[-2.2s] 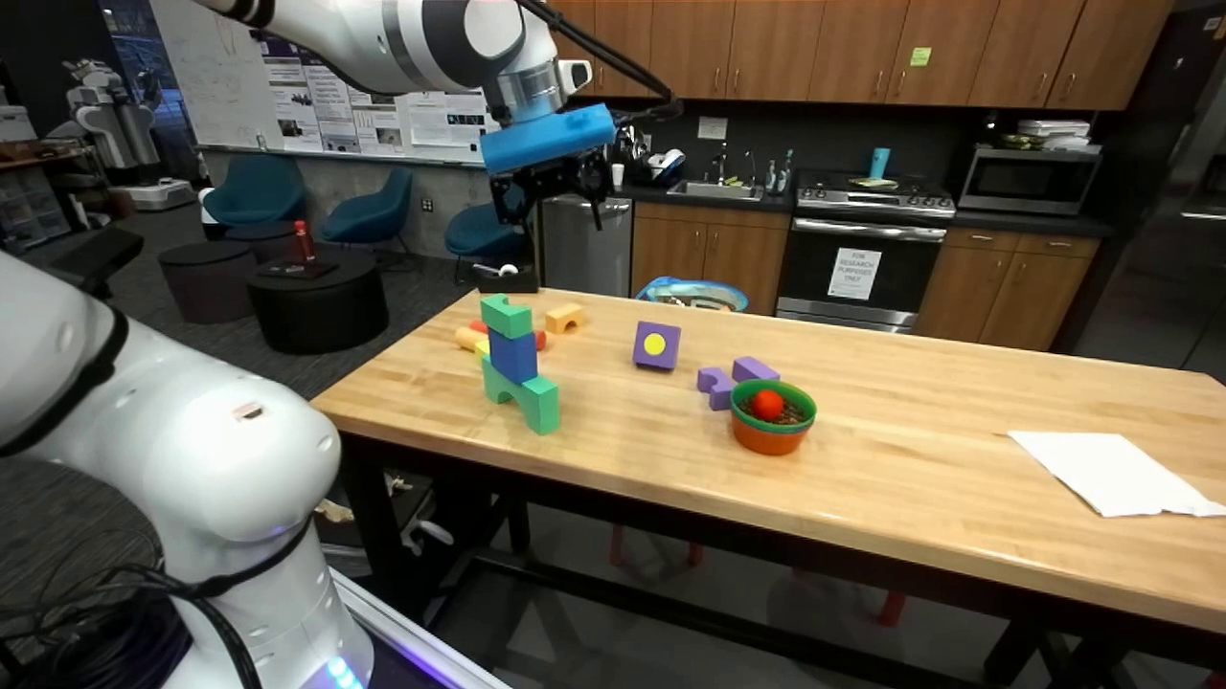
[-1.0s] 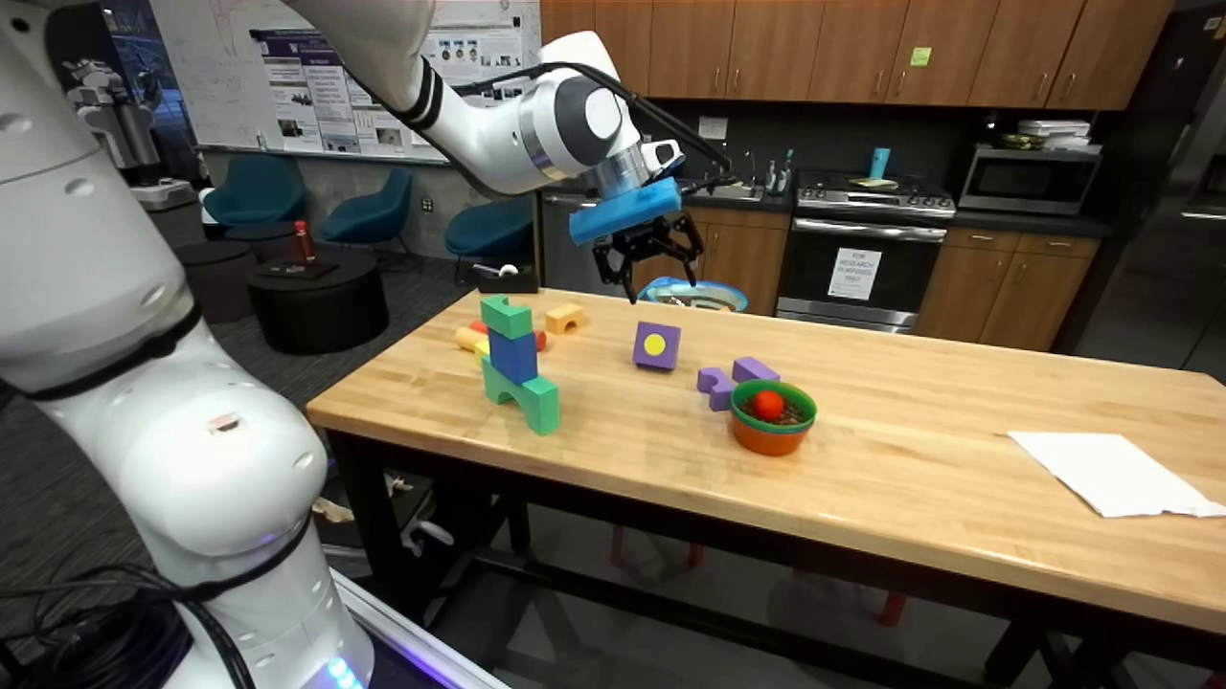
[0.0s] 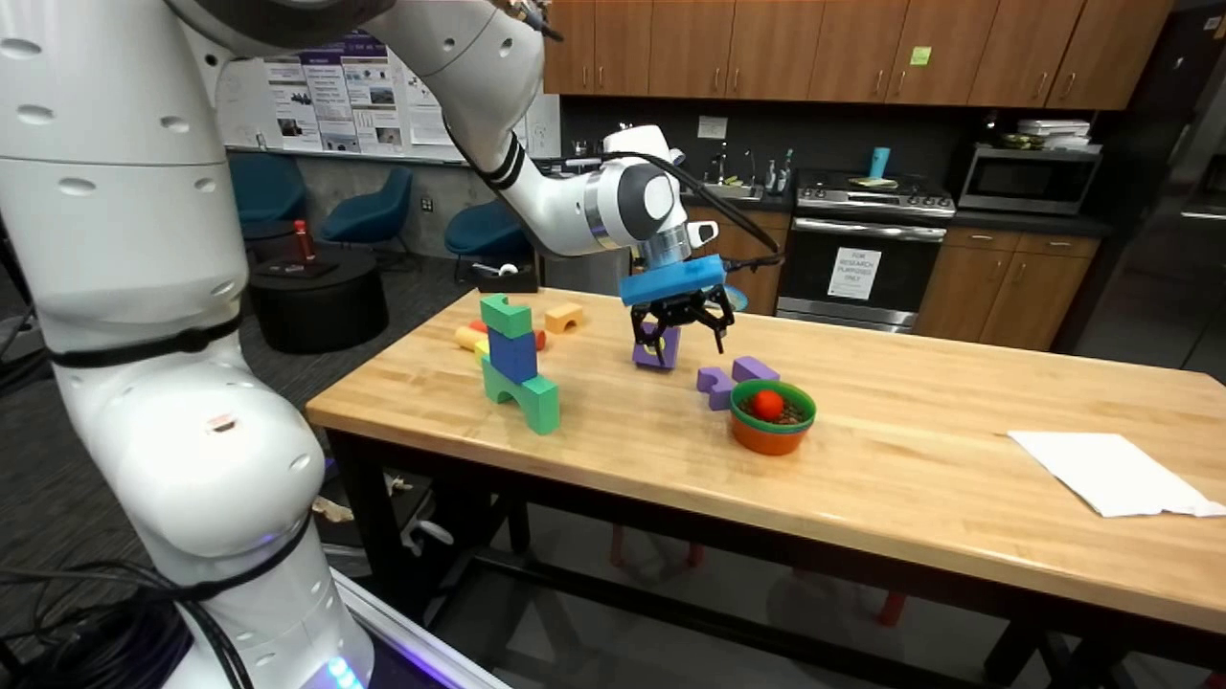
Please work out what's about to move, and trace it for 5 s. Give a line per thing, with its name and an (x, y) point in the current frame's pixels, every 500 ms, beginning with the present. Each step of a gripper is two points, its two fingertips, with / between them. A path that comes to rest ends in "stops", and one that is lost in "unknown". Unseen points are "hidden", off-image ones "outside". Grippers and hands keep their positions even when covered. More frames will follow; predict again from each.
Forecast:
gripper: (720, 353)/(666, 364) (728, 375)/(675, 385) (739, 379)/(686, 388) (739, 372)/(686, 380) (736, 371)/(684, 380) (728, 367)/(677, 376) (729, 375)/(679, 385) (733, 384)/(683, 394) (733, 387)/(692, 395) (724, 393)/(710, 396) (724, 388)/(711, 390)

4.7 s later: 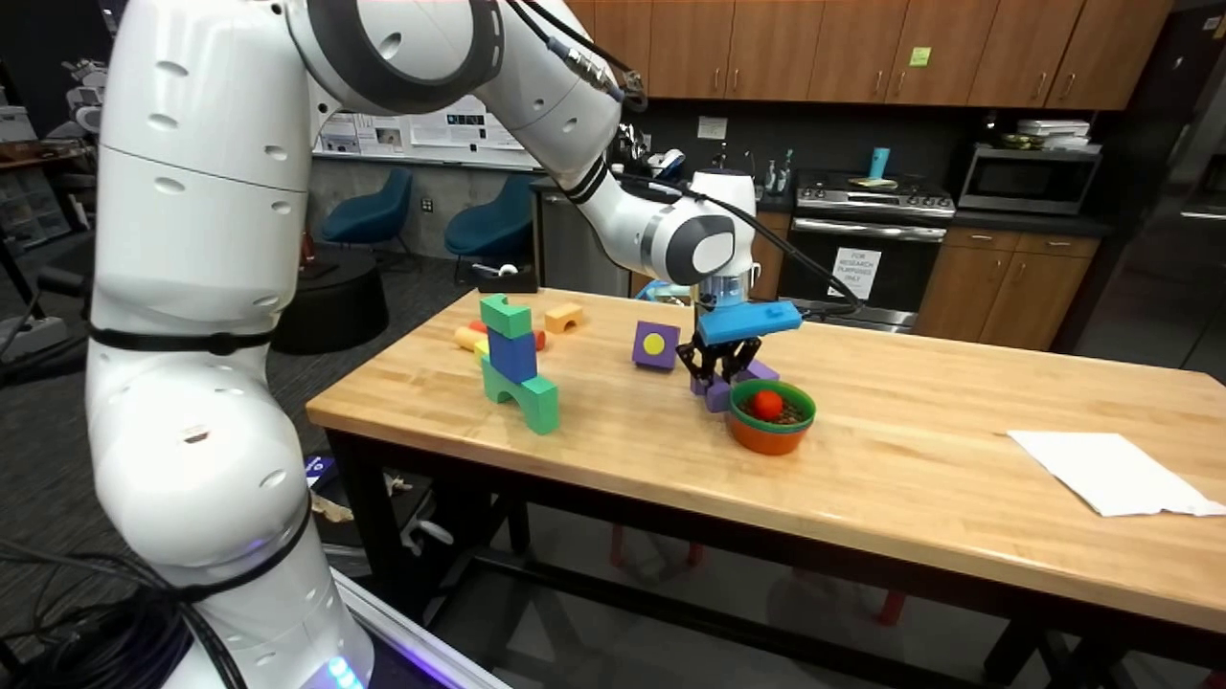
purple arch block: (711, 392) (714, 362) (692, 328) (668, 293) (644, 258) (611, 237) (570, 230) (527, 233) (520, 258) (530, 271) (524, 270)
gripper: (724, 393)/(710, 396) (726, 367)/(713, 371) (707, 321)/(694, 326) (685, 282)/(673, 289) (654, 256)/(643, 267) (622, 235)/(612, 248) (585, 212)/(574, 226) (543, 230)/(531, 243) (538, 253)/(526, 264) (548, 272)/(536, 282) (542, 265)/(529, 273)

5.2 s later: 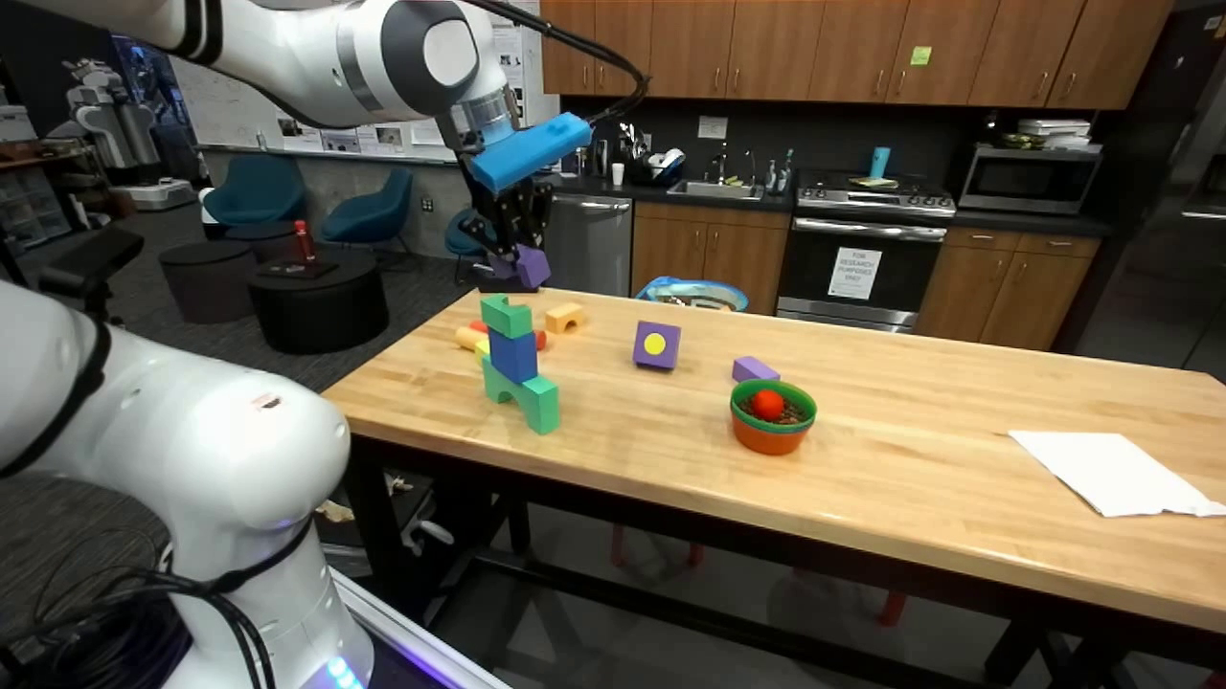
purple arch block: (519, 268) (507, 273) (505, 279) stops
gripper: (536, 265)/(523, 273) (524, 275)/(510, 282) (523, 281)/(509, 288) (522, 287)/(508, 293) stops

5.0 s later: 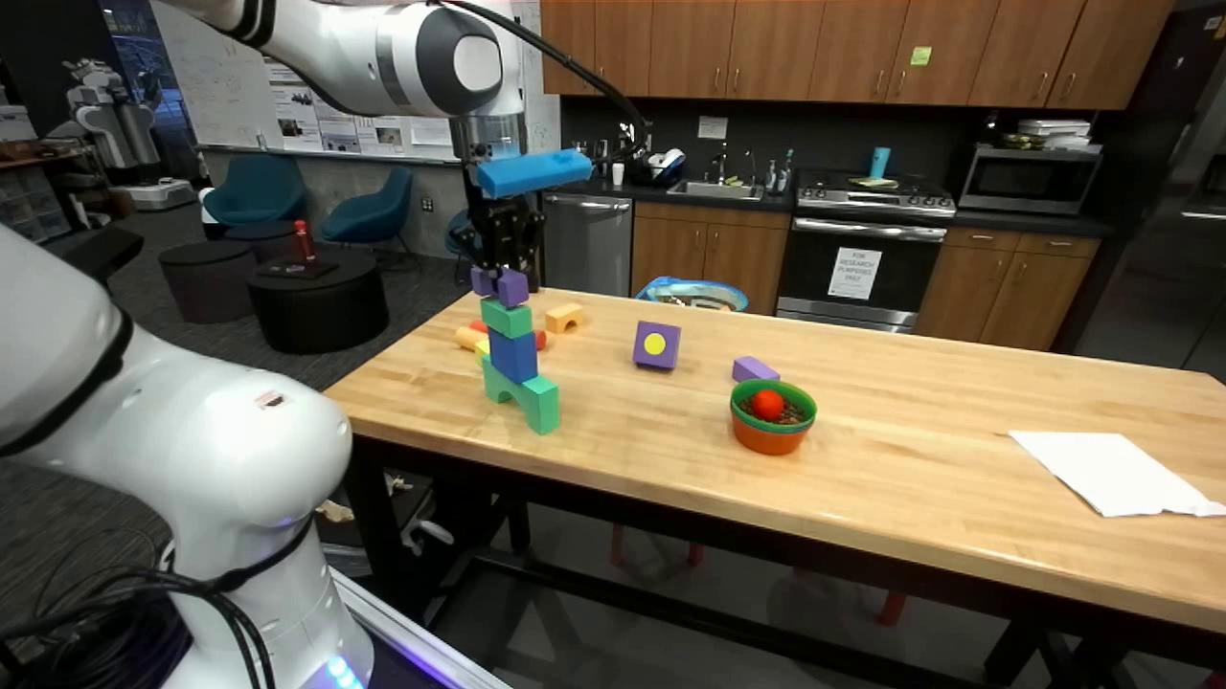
gripper: (516, 289)/(502, 294) (516, 293)/(502, 298) (528, 284)/(492, 296) (529, 269)/(476, 283) (545, 210)/(487, 225) (647, 203)/(588, 221) (708, 264)/(654, 280) (758, 314)/(711, 335) (759, 349)/(717, 368) (771, 368)/(731, 384) (775, 367)/(737, 382)

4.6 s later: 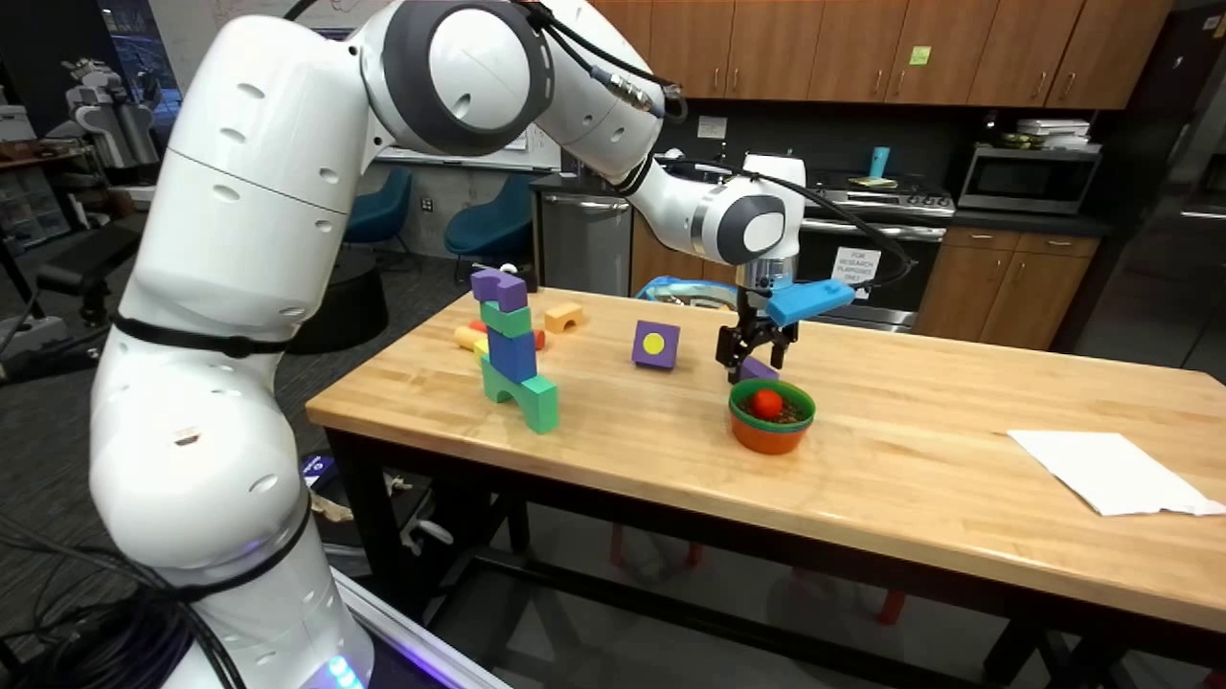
purple rectangular block: (755, 375) (755, 375) (755, 375) (757, 373) (753, 374) (747, 375) (746, 376) (743, 379) (737, 359) (726, 322) (695, 289)
gripper: (774, 369)/(735, 385) (771, 367)/(734, 381) (765, 367)/(728, 379) (768, 365)/(731, 377) (768, 362)/(732, 374) (770, 352)/(734, 367) (759, 362)/(723, 376) (748, 373)/(731, 380) (749, 367)/(733, 373) (739, 321)/(722, 330) (697, 281)/(680, 294)

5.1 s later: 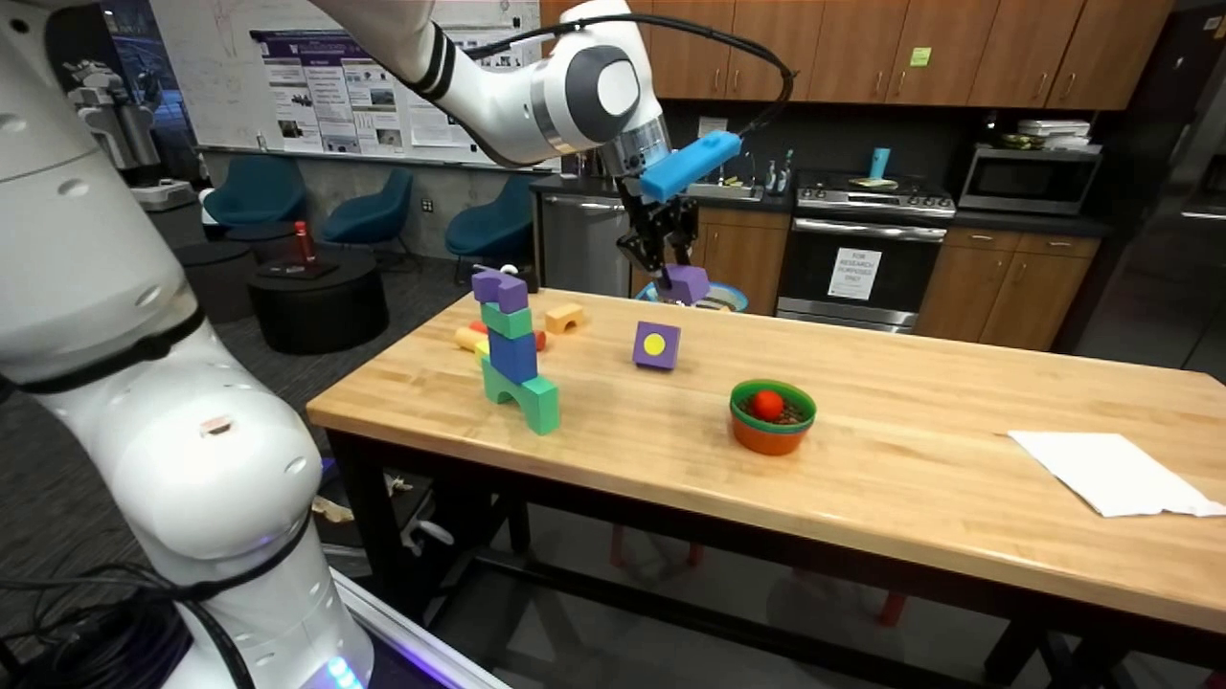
purple rectangular block: (682, 283) (657, 278) (624, 252) (590, 226) (555, 234) (522, 241) (499, 234) (499, 239) (501, 245) (503, 251) (503, 256)
gripper: (686, 275)/(669, 289) (658, 266)/(641, 282) (631, 238)/(614, 257) (590, 216)/(573, 236) (559, 226)/(542, 245) (525, 233)/(506, 249) (501, 227)/(481, 242) (508, 223)/(488, 234) (510, 238)/(490, 247) (509, 246)/(489, 254) (512, 250)/(492, 258)

